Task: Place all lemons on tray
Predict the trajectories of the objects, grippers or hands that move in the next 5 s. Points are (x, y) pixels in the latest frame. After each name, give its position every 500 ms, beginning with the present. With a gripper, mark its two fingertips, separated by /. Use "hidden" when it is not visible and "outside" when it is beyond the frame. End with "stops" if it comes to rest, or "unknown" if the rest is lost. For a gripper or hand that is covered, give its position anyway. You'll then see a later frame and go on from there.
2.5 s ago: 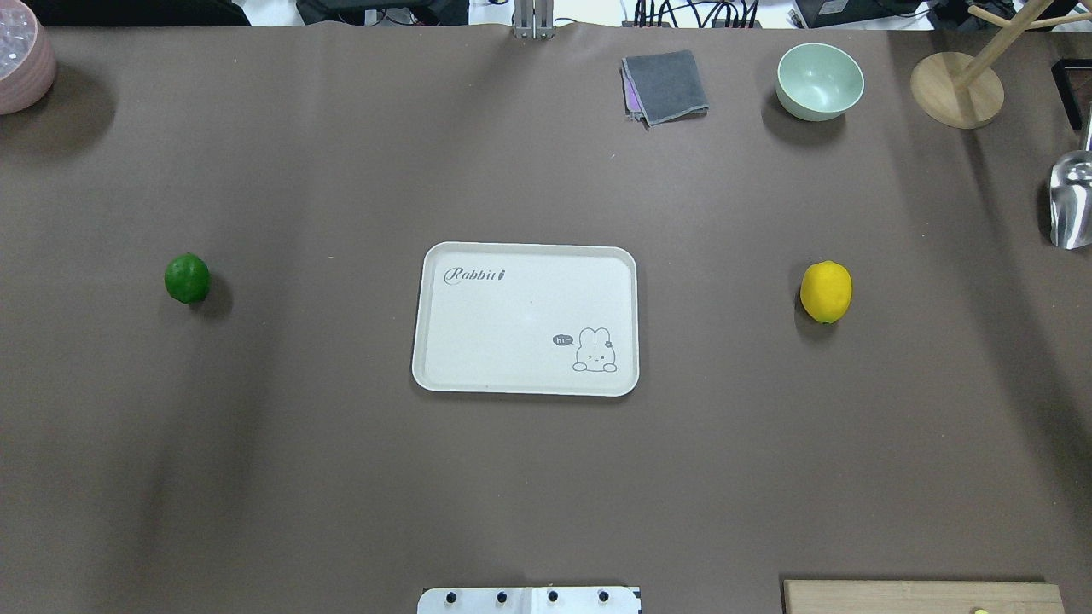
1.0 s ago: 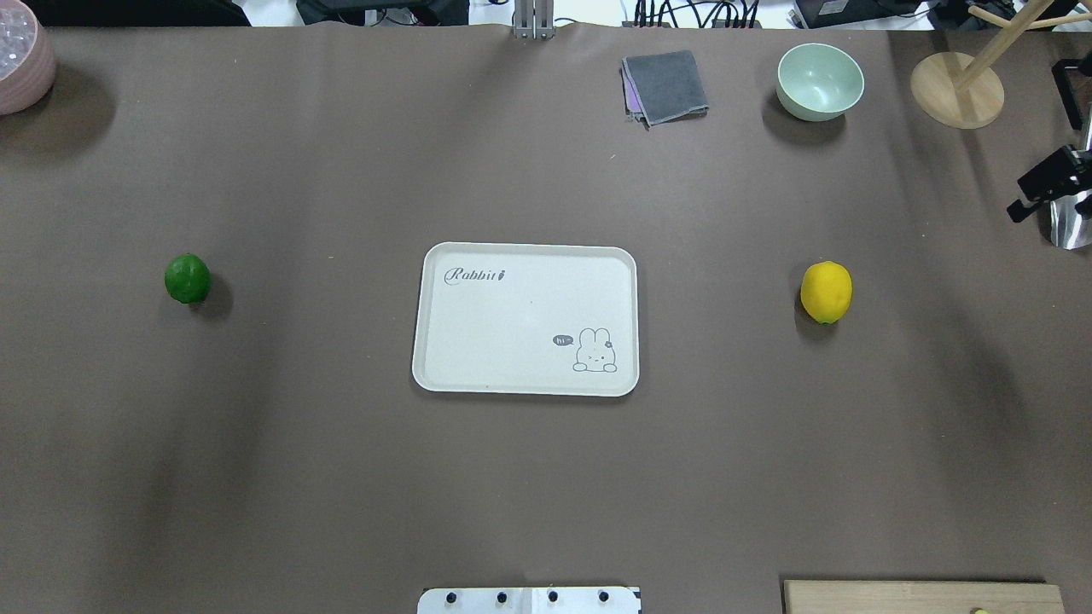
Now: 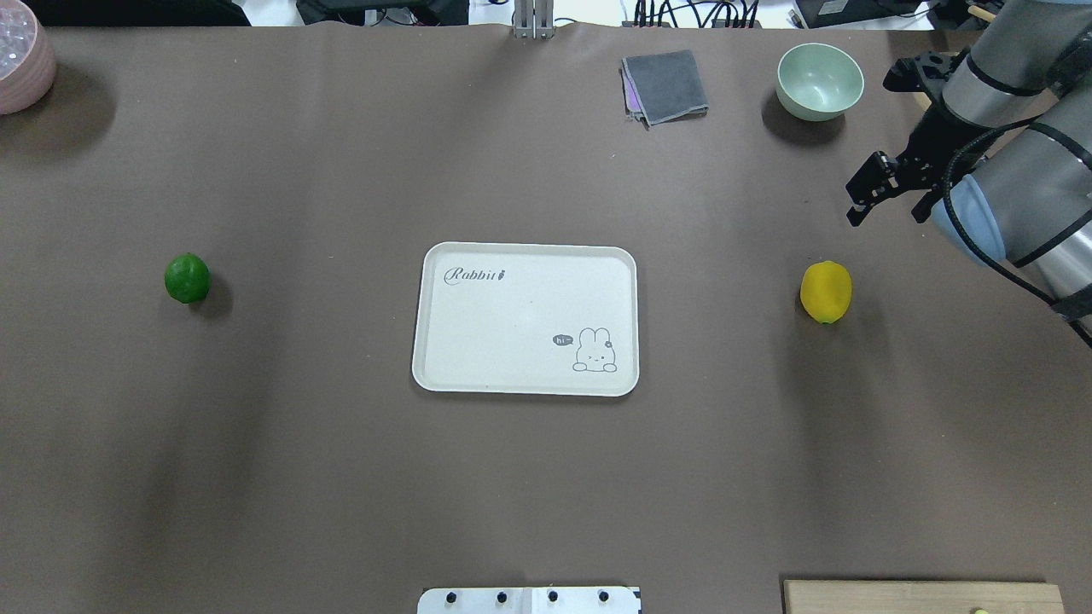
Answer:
yellow lemon: (826, 292) (826, 292) (826, 292) (826, 292) (826, 292) (803, 273) (765, 253) (695, 247) (647, 258) (632, 274) (618, 290)
green lemon: (188, 278) (188, 278) (188, 278) (188, 278) (188, 278) (188, 278) (188, 278) (188, 279) (215, 283) (297, 294) (379, 304)
robot's left gripper: outside outside outside (27, 234)/(89, 244) (130, 246)/(187, 252) (157, 261)/(212, 269) (155, 269)/(209, 276) (157, 281)/(208, 286) (180, 281)/(208, 282) (237, 257)/(267, 253) (367, 312)/(400, 307)
robot's right gripper: (853, 222)/(913, 218) (825, 241)/(883, 238) (812, 257)/(872, 259) (800, 274)/(859, 275) (800, 286)/(856, 284) (801, 285)/(841, 284) (743, 244)/(785, 247) (670, 239)/(710, 242) (622, 258)/(661, 257) (604, 274)/(643, 274) (597, 287)/(637, 288)

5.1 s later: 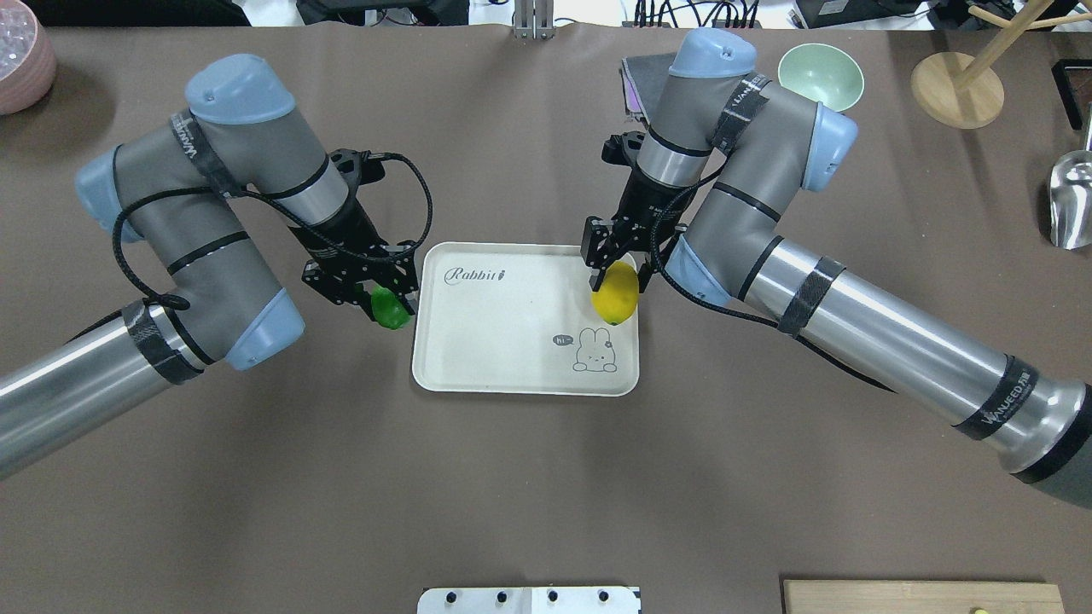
green lemon: (389, 305) (438, 327) (483, 345) (481, 331) stops
robot's left gripper: (377, 316)/(410, 310) (430, 344)/(463, 338) (471, 358)/(505, 352) (469, 344)/(502, 338) (442, 323)/(503, 315) (350, 255)/(413, 247) (156, 174)/(228, 180) outside/(14, 187) outside outside outside
robot's right gripper: (596, 287)/(637, 288) (590, 278)/(646, 280) (627, 227)/(682, 231) (739, 204)/(786, 203) (856, 251)/(902, 249) (989, 261)/(1041, 247) outside outside outside outside outside

